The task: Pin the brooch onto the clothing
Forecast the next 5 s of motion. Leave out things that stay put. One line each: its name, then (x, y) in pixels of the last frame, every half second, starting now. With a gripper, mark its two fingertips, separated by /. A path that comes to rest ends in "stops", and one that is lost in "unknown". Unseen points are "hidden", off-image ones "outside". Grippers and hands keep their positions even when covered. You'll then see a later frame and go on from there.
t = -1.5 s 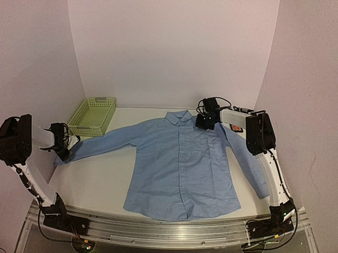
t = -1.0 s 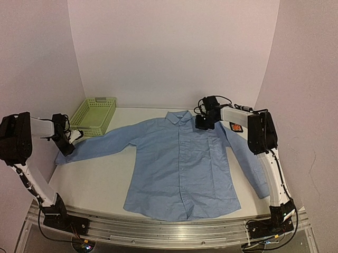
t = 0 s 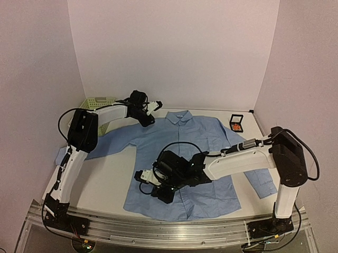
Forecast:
robot's left gripper: (149, 118)/(153, 123) (150, 120)/(155, 125) (151, 119)/(155, 125) (151, 103)/(156, 112) (113, 136)/(116, 143) (109, 135)/(112, 142) (110, 132)/(113, 140) (106, 131)/(110, 140) (102, 129)/(107, 141) (140, 151)/(142, 165) (141, 173)/(141, 187)
robot's right gripper: (152, 195)/(152, 195) (154, 214)/(154, 214) (155, 216)/(155, 216) (167, 153)/(167, 153) (203, 155)/(203, 155) (213, 160)/(213, 160) (214, 160)/(214, 160) (211, 151)/(211, 151) (219, 121)/(227, 123) (243, 122)/(249, 123) (248, 141)/(251, 142)

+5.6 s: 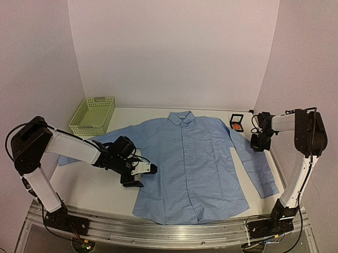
robot's left gripper: (142, 172)/(142, 187) (139, 174)/(139, 189) (138, 172)/(138, 189) (145, 129)/(152, 147) (147, 136)/(154, 153) (146, 135)/(153, 152) (145, 135)/(152, 152) (145, 136)/(152, 152) (145, 136)/(151, 152) (144, 135)/(151, 152) (148, 126)/(152, 144)
robot's right gripper: (255, 150)/(256, 150) (254, 149)/(257, 150) (248, 122)/(260, 125) (232, 118)/(245, 118) (232, 121)/(242, 120) (231, 124)/(241, 124) (231, 127)/(240, 126) (232, 127)/(239, 127) (232, 126)/(238, 126) (232, 125)/(238, 125) (212, 110)/(218, 108)

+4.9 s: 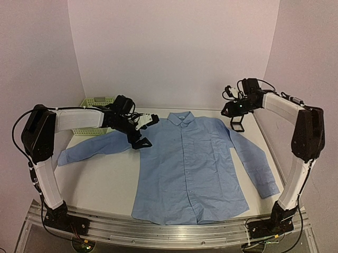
maple leaf brooch: hidden hidden (155, 120) (154, 120) (153, 120) (152, 123) (150, 129) (152, 135) (152, 136) (151, 135) (153, 123)
robot's left gripper: (146, 129)/(151, 147) (156, 98)/(153, 118) (156, 102)/(149, 123) (157, 115)/(152, 126) (155, 116)/(154, 119) (154, 119)/(153, 121) (149, 127)/(149, 129) (149, 134)/(149, 135) (150, 135)/(150, 135) (150, 134)/(150, 135) (149, 128)/(152, 137)
robot's right gripper: (222, 114)/(227, 113) (174, 116)/(176, 112) (154, 124)/(156, 119) (152, 122)/(154, 118) (151, 123)/(153, 118) (151, 126)/(153, 120) (150, 128)/(157, 117) (158, 141)/(167, 137) (155, 131)/(160, 129) (154, 136)/(156, 135) (154, 133)/(154, 133)

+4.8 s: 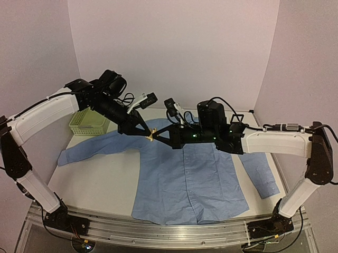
maple leaf brooch: (151, 134) (155, 105) (158, 83) (158, 83) (158, 83) (158, 85) (143, 108) (128, 122) (142, 128) (149, 127) (151, 125)
robot's left gripper: (150, 133)/(151, 135) (137, 113)/(141, 123) (152, 97)/(153, 101) (156, 93)/(156, 96) (156, 91)/(156, 92) (156, 92)/(156, 93) (140, 106)/(140, 106) (118, 126)/(118, 127) (136, 129)/(136, 129) (145, 130)/(146, 130) (147, 125)/(148, 125)
robot's right gripper: (154, 135)/(154, 135) (154, 117)/(154, 117) (159, 86)/(159, 86) (159, 87)/(160, 87) (159, 88)/(159, 87) (159, 88)/(159, 88) (165, 129)/(172, 127) (172, 120)/(184, 120) (176, 111)/(192, 113) (168, 128)/(180, 127) (169, 133)/(179, 132)

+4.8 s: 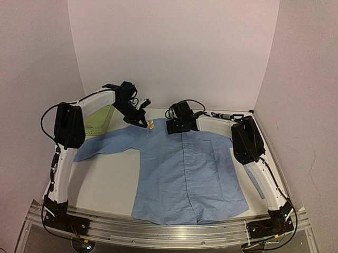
maple leaf brooch: (150, 124) (151, 125) (150, 127) (144, 133) (142, 134) (144, 135) (145, 137) stops
robot's left gripper: (146, 127)/(146, 127) (148, 126)/(149, 126) (146, 132)/(146, 132) (141, 137)/(141, 136) (138, 136)/(139, 136) (140, 138)/(141, 138) (142, 142)/(142, 141) stops
robot's right gripper: (168, 129)/(179, 127) (173, 133)/(177, 133) (175, 133)/(175, 133) (174, 134)/(174, 134) (174, 134)/(174, 134) (174, 135)/(174, 135) (174, 135)/(174, 135) (169, 132)/(175, 132) (157, 125)/(163, 127) (155, 133)/(161, 136) (157, 137)/(160, 138)

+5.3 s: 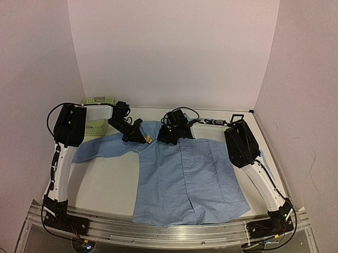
maple leaf brooch: (148, 139) (148, 139) (149, 140) (149, 141) (152, 141) stops
robot's left gripper: (145, 142)/(145, 142) (144, 143)/(144, 143) (144, 144)/(145, 144) (146, 144)/(147, 143) (149, 145)/(150, 144) stops
robot's right gripper: (159, 139)/(159, 139) (158, 138)/(158, 138) (158, 138)/(158, 138) (158, 138)/(158, 138) (158, 138)/(158, 138) (157, 137)/(157, 137) (157, 135)/(159, 137) (159, 131)/(161, 133) (163, 135)/(163, 135) (164, 141)/(164, 141) (164, 140)/(164, 140)

